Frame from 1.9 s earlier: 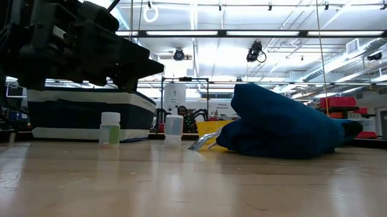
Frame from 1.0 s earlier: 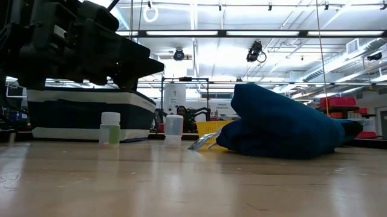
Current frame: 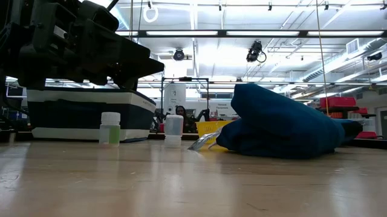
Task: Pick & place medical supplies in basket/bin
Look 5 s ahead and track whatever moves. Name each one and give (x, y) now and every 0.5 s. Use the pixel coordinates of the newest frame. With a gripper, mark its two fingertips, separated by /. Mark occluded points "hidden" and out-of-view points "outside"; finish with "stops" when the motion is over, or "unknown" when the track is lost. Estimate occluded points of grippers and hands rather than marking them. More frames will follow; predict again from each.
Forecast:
translucent white plastic bottle: (174, 131) (174, 131) (174, 131) (174, 131) (180, 131) (179, 131) (179, 131) (179, 131) (180, 131) (185, 123) (193, 113)
robot's left gripper: (162, 65)/(148, 52) (163, 50)/(149, 34) (159, 80)/(155, 68) (171, 108)/(170, 101) (185, 112)/(187, 112) (172, 109)/(173, 111) (173, 115)/(173, 115) (178, 116)/(180, 116) (183, 122)/(185, 122) (182, 122)/(184, 122) (190, 110)/(192, 109)
robot's right gripper: outside outside (236, 4)/(232, 14) (225, 25)/(222, 32) (227, 21)/(224, 28) (228, 21)/(225, 28) (228, 20)/(225, 27) stops

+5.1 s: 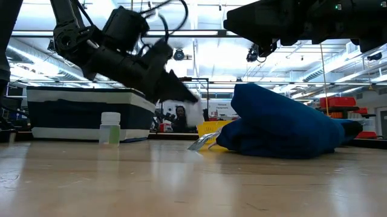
translucent white plastic bottle: (194, 111) (204, 72) (219, 87) (231, 103) (231, 103) hidden hidden (226, 127) stops
robot's left gripper: (196, 99)/(198, 96) (204, 58)/(206, 53) (215, 73)/(218, 69) (228, 94)/(232, 91) (236, 81)/(240, 77) (242, 92)/(248, 90) (229, 113)/(236, 112) (226, 119)/(234, 118) (229, 105)/(237, 105) (209, 64)/(214, 59) (155, 60)/(153, 51)
robot's right gripper: (227, 17)/(224, 25) (226, 18)/(224, 25) (226, 1)/(224, 8) (227, 1)/(225, 8) (227, 0)/(225, 7) outside outside outside outside outside outside

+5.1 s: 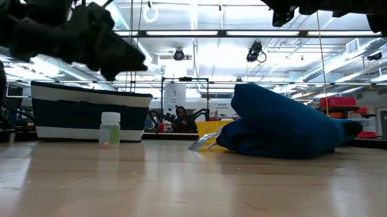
pill bottle with green label: (110, 130) (110, 130) (110, 130) (110, 130) (110, 130) (110, 130) (117, 125) (167, 78) (162, 85) (141, 108) (119, 132)
robot's left gripper: (146, 68)/(144, 59) (118, 103)/(111, 98) (105, 103)/(100, 101) (102, 114)/(97, 113) (111, 119)/(106, 118) (112, 122)/(109, 121) (115, 122)/(113, 121) (137, 77)/(136, 73) (150, 47)/(150, 47) (156, 87)/(156, 85) (138, 112)/(135, 114)
robot's right gripper: outside outside outside outside outside outside outside outside outside (235, 11)/(234, 17) (236, 34)/(235, 38)

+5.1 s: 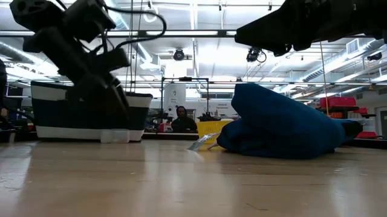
pill bottle with green label: (115, 136) (120, 137) (125, 137) (136, 137) (141, 134) (153, 115) (177, 63) (200, 60) (216, 73) (219, 97) (222, 116)
navy and white striped fabric bin: (91, 113) (89, 110) (88, 106) (94, 111) (102, 114) stops
robot's left gripper: (131, 117)/(128, 122) (118, 125)/(118, 132) (117, 132)/(120, 135) (127, 134)/(127, 136) (141, 144)/(141, 147) (156, 127)/(154, 128) (188, 53)/(189, 47) (207, 64)/(209, 59) (229, 77)/(232, 74) (225, 100)/(229, 98) (226, 117)/(230, 116)
robot's right gripper: (236, 34)/(235, 38) (236, 34)/(234, 39) (236, 34)/(234, 38) (236, 33)/(234, 37) (236, 32)/(234, 36) (236, 33)/(234, 37) (236, 11)/(233, 17) outside/(281, 0) outside/(305, 7) stops

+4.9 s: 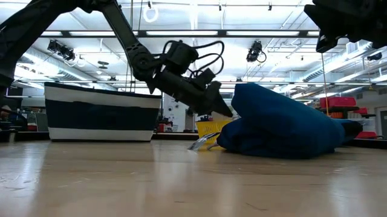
robot's left gripper: (227, 115)/(232, 114) (224, 122)/(230, 120) (233, 103)/(239, 100) (229, 41)/(229, 34) (151, 37)/(122, 23) (92, 1)/outside (43, 53)/outside outside outside outside outside
robot's right gripper: outside/(305, 7) outside/(305, 7) outside/(305, 8) (312, 5)/(304, 12) (309, 9)/(302, 17) (302, 18)/(297, 24) (302, 24)/(296, 30) (301, 31)/(295, 37) stops

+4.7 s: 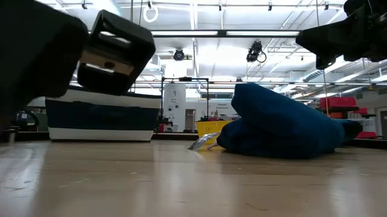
pinkish bottle with white cap: hidden hidden hidden (144, 6) (200, 28) (213, 63) (225, 90) (224, 111) hidden hidden hidden
robot's left gripper: outside outside outside outside (206, 34)/(205, 28) (214, 61)/(217, 58) (229, 95)/(234, 94) (224, 114)/(228, 114) (220, 119)/(225, 120) (220, 120)/(226, 121) (233, 91)/(238, 90)

